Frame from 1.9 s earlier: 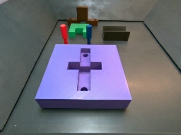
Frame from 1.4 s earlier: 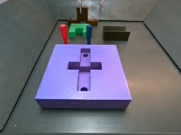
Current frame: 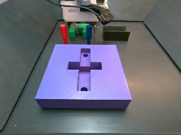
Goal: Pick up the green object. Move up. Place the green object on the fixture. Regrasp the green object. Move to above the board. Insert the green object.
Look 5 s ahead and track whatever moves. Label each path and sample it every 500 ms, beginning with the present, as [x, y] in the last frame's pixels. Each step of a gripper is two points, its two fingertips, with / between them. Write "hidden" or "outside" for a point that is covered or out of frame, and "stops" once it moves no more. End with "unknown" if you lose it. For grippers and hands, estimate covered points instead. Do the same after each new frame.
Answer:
green U-shaped block: [79, 30] [79, 30] [78, 30] [78, 30] [78, 32] [78, 31] [77, 23] [77, 23] [77, 23] [77, 23] [81, 21]
gripper: [94, 33]/[78, 33] [94, 34]/[78, 34] [89, 35]/[82, 35] [89, 35]/[82, 35] [89, 37]/[82, 37] [89, 37]/[81, 37] [88, 28]/[81, 28] [88, 28]/[81, 28] [88, 28]/[81, 28] [88, 28]/[81, 28] [91, 26]/[83, 27]

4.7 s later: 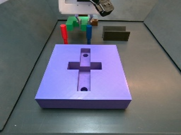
green U-shaped block: [77, 23] [84, 20] [94, 13] [103, 2] [107, 0] [112, 8] [114, 15] [117, 23] [117, 26] [118, 28] [119, 30]
gripper: [88, 28]/[81, 28] [95, 23]/[87, 24] [106, 14]/[98, 15] outside/[107, 1] outside [126, 1]/[116, 2] [128, 13]/[119, 14] [130, 20]/[121, 20] [130, 26]/[122, 27] [132, 26]/[124, 26] [137, 26]/[118, 26]

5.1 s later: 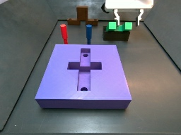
gripper: [137, 25]/[119, 25] [143, 14]/[124, 15] [145, 9]/[126, 9] [145, 10]/[127, 11] [146, 9]/[128, 10] [146, 9]/[128, 10] [147, 8]/[128, 9] [148, 8]/[129, 9] [149, 10]/[129, 10] [145, 17]/[126, 17] [142, 20]/[123, 20]

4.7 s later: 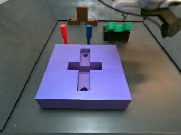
green U-shaped block: [119, 30] [119, 30] [119, 30] [119, 30] [119, 30] [120, 29] [121, 29] [121, 29] [120, 29] [124, 13] hidden
gripper: [144, 19]/[124, 19] [141, 21]/[122, 21] [137, 27]/[119, 27] [136, 28]/[118, 27] [136, 28]/[119, 26] [137, 29]/[119, 27] [132, 28]/[125, 28] [133, 28]/[125, 28] [132, 28]/[125, 27] [138, 11]/[129, 11] outside

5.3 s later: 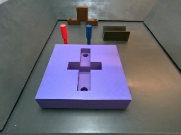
green U-shaped block: hidden hidden hidden hidden hidden [72, 4] [74, 26] [76, 41] [82, 49] [81, 51] [84, 51]
gripper: outside outside outside outside outside outside [95, 18]/[80, 18] [96, 33]/[82, 34] [101, 42]/[88, 43] [102, 44]/[88, 45] [104, 44]/[91, 45]

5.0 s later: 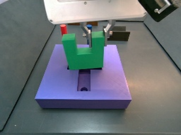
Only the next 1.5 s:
green U-shaped block: [84, 51] [86, 52] [84, 54] [83, 57]
gripper: [104, 44]/[91, 45] [106, 45]/[92, 46] [101, 48]/[88, 49] [102, 53]/[89, 54]

